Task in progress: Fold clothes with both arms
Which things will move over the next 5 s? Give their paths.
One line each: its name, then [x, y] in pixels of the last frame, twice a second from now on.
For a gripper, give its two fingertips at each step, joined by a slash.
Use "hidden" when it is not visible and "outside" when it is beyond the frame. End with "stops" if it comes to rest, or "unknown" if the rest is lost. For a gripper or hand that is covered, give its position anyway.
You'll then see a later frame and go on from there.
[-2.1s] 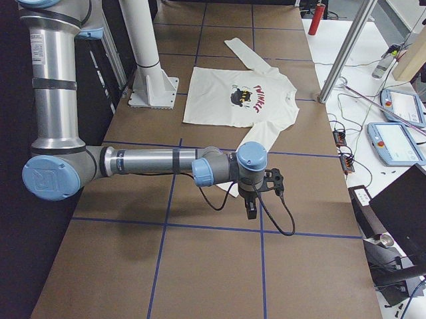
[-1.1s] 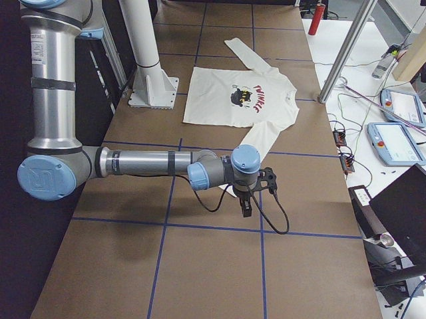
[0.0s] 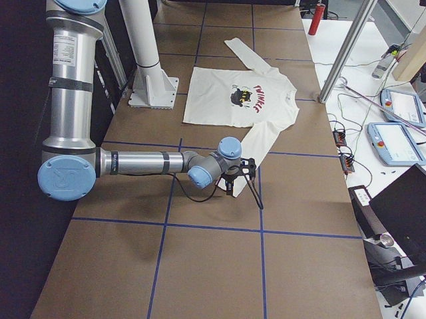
white long-sleeved shirt: [244, 104] [244, 104] [244, 104] [244, 104] [244, 104] [243, 101] [242, 98] [241, 94] stops
robot's left gripper: outside outside outside outside outside outside outside outside outside [246, 9]/[243, 13] [241, 25]/[240, 30]
robot's right gripper: [229, 177]/[229, 192] [236, 183]/[235, 197] [237, 189]/[236, 202] [236, 194]/[236, 197] [240, 173]/[240, 173] [250, 120]/[250, 120] [257, 74]/[257, 74] [251, 62]/[251, 62] [247, 63]/[247, 64] [249, 53]/[246, 61] [259, 59]/[254, 71]

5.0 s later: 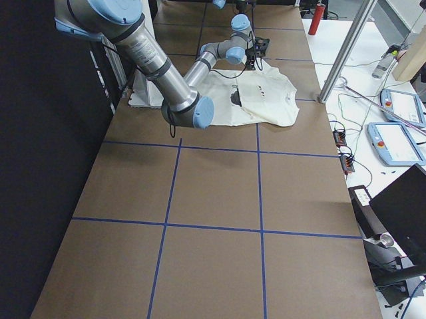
robot's left gripper: [241, 24]/[240, 29] [239, 32]/[238, 37] [237, 37]/[236, 41] [236, 40]/[236, 40] [236, 40]/[236, 40] [242, 48]/[242, 48] [248, 77]/[248, 77] [242, 106]/[242, 106] [245, 102]/[247, 103] [245, 75]/[247, 75] [241, 65]/[242, 65]
robot's right gripper: [258, 58]/[254, 69] [258, 69]/[252, 82] [258, 75]/[252, 88] [257, 80]/[251, 92] [259, 92]/[252, 104] [256, 118]/[250, 133] [253, 138]/[250, 154] [251, 143]/[248, 160] [248, 135]/[245, 153] [230, 122]/[224, 137] [212, 111]/[205, 123]

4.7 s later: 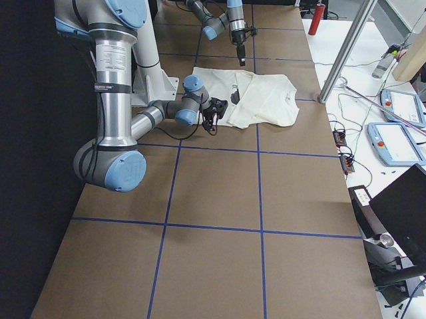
robot's left gripper: [242, 68]/[244, 68] [241, 64]/[243, 65] [241, 64]/[243, 64] [241, 64]/[243, 64] [241, 64]/[243, 64] [240, 63]/[243, 63] [233, 63]/[236, 64] [212, 63]/[214, 66] [200, 65]/[202, 69] [196, 67]/[197, 71] [196, 66]/[197, 70]
robot's right gripper: [222, 117]/[215, 131] [206, 110]/[200, 121] [196, 113]/[190, 123] [190, 116]/[183, 125] [185, 119]/[181, 125] [183, 122]/[183, 122] [187, 116]/[187, 116] [187, 111]/[187, 111] stops

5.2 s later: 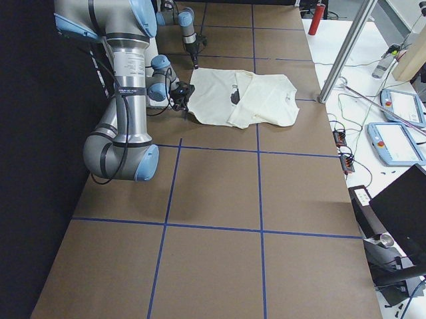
white long-sleeved shirt: [241, 98] [238, 96] [236, 95] [233, 93] [242, 96] [250, 99] [255, 99] [257, 99] stops
robot's left gripper: [196, 67]/[197, 70] [195, 68]/[196, 68] [193, 57]/[193, 57] [190, 52]/[190, 52] [216, 57]/[216, 57] [250, 59]/[250, 59] [260, 64]/[260, 64] [265, 65]/[265, 65] [266, 65]/[267, 65] [269, 61]/[271, 63] [276, 51]/[279, 53]
robot's right gripper: [187, 111]/[187, 111] [187, 111]/[187, 111] [180, 104]/[180, 104] [179, 96]/[179, 96] [202, 93]/[202, 93] [242, 104]/[242, 104] [268, 115]/[268, 115] [283, 115]/[283, 115] [283, 121]/[283, 121] [282, 120]/[282, 121] [273, 109]/[270, 114]

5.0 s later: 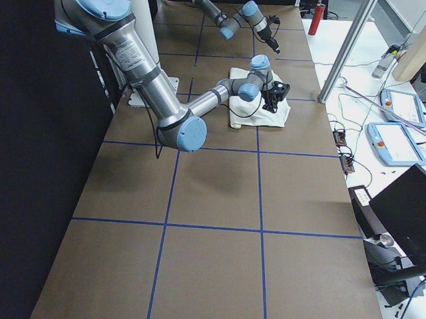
white long-sleeved shirt: [259, 98] [259, 98] [259, 98] [259, 98] [258, 98] [239, 104] [210, 112] [207, 112] [206, 112] [205, 112] [209, 111]
robot's left gripper: [276, 52]/[279, 54] [276, 50]/[279, 52] [275, 51]/[278, 53] [275, 51]/[278, 53] [275, 51]/[278, 53] [275, 50]/[278, 52] [257, 53]/[260, 54] [235, 64]/[239, 64] [217, 77]/[221, 79] [215, 79]/[219, 82] [219, 80]/[220, 81]
robot's right gripper: [275, 109]/[273, 113] [251, 113]/[245, 121] [238, 117]/[232, 125] [235, 120]/[230, 127] [232, 123]/[231, 124] [209, 113]/[208, 114] [169, 101]/[168, 101] [183, 96]/[176, 104] [217, 99]/[206, 111] [222, 100]/[211, 113] [222, 101]/[211, 113]

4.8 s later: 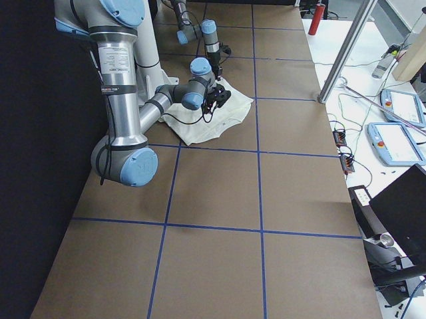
white long-sleeved shirt: [205, 112] [218, 108] [230, 104] [243, 99] stops
robot's left gripper: [217, 79]/[219, 81] [227, 77]/[227, 77] [259, 71]/[259, 71] [277, 75]/[277, 75] [265, 64]/[268, 65] [264, 63]/[267, 63] [264, 63]/[267, 63] [264, 63]/[267, 63] [264, 63]/[267, 63] [264, 63]/[267, 63] [249, 61]/[253, 61]
robot's right gripper: [222, 101]/[211, 113] [223, 99]/[212, 111] [227, 90]/[217, 103] [227, 87]/[217, 100] [218, 88]/[209, 100] [212, 99]/[204, 107] [212, 103]/[204, 110] [209, 105]/[202, 111] [207, 107]/[201, 112] [202, 109]/[202, 110] [201, 107]/[201, 107]

